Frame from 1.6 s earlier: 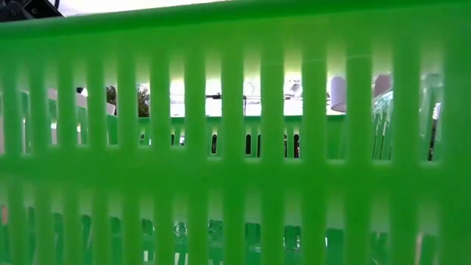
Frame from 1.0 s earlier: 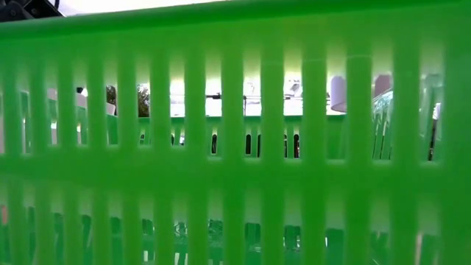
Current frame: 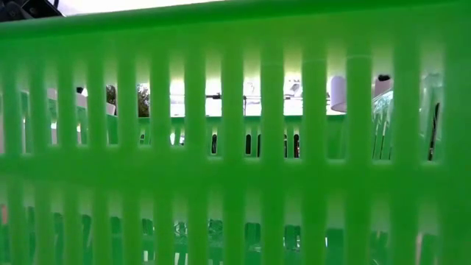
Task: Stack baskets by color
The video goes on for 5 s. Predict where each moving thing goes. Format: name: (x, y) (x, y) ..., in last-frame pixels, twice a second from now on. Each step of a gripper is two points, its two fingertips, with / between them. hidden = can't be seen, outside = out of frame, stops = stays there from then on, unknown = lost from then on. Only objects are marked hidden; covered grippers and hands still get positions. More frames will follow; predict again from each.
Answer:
right gripper: (381, 81)/(397, 81) (378, 94)/(397, 96) (365, 103)/(386, 104) (351, 112)/(375, 113) (337, 121)/(364, 121) (336, 125)/(361, 125) (336, 129)/(357, 129) (346, 125)/(368, 121) (353, 110)/(375, 107) stops

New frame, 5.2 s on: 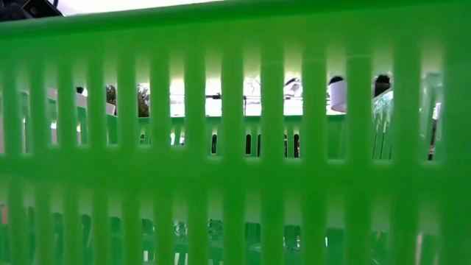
small green basket: hidden hidden hidden hidden hidden hidden hidden (144, 99) (168, 82) (192, 77) (213, 78)
left gripper: outside outside outside outside (74, 129)/(99, 125) (85, 132)/(103, 129) (92, 129)/(107, 125) (129, 96)/(136, 96) (158, 79)/(165, 79) (177, 76)/(185, 76) (193, 78)/(201, 78)
right gripper: (353, 110)/(375, 107) (341, 113)/(357, 113) (339, 107)/(353, 107) (339, 107)/(353, 107) (339, 107)/(353, 107) (339, 107)/(353, 107) (339, 107)/(353, 107) (331, 105)/(349, 103) (335, 97)/(352, 97) (341, 89)/(357, 90) (347, 83)/(362, 86)

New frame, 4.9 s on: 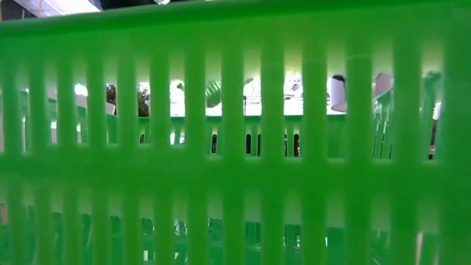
small green basket: (212, 74) (218, 94) (224, 114) hidden hidden hidden hidden hidden hidden hidden hidden
left gripper: (193, 74)/(200, 74) (196, 96)/(204, 96) (200, 119)/(208, 119) (195, 126)/(211, 127) (189, 128)/(214, 130) (187, 114)/(222, 122) (188, 84)/(224, 97) outside outside outside outside
right gripper: (346, 82)/(361, 85) (351, 87)/(367, 89) (356, 91)/(374, 93) (357, 92)/(375, 94) (357, 92)/(375, 94) (357, 92)/(375, 94) (359, 88)/(375, 90) outside outside outside outside

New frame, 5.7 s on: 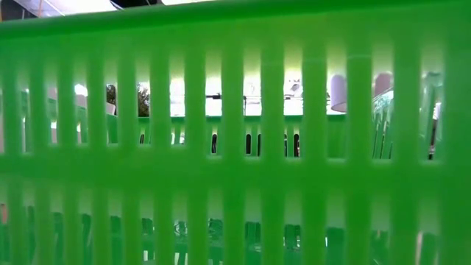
small pink basket: hidden hidden hidden hidden (340, 68) hidden hidden hidden hidden (238, 79) (235, 93)
right gripper: outside outside outside outside outside outside outside outside outside (237, 69)/(243, 72) (234, 82)/(240, 85)

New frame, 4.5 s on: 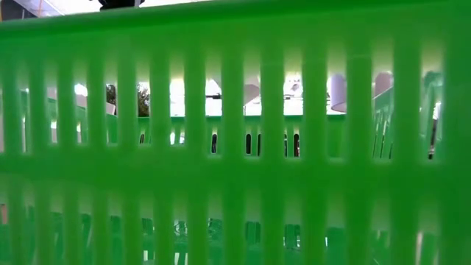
small pink basket: (238, 78) (235, 92) (233, 105) (234, 114) (237, 120) (239, 126) (240, 129) (240, 130) (240, 130) (241, 130) hidden
right gripper: (237, 68)/(243, 71) (234, 82)/(240, 84) (234, 96)/(240, 99) (234, 105)/(240, 108) (236, 110)/(242, 112) (238, 115)/(244, 117) (237, 116)/(245, 118) (235, 118)/(248, 120) (233, 117)/(249, 120) stops

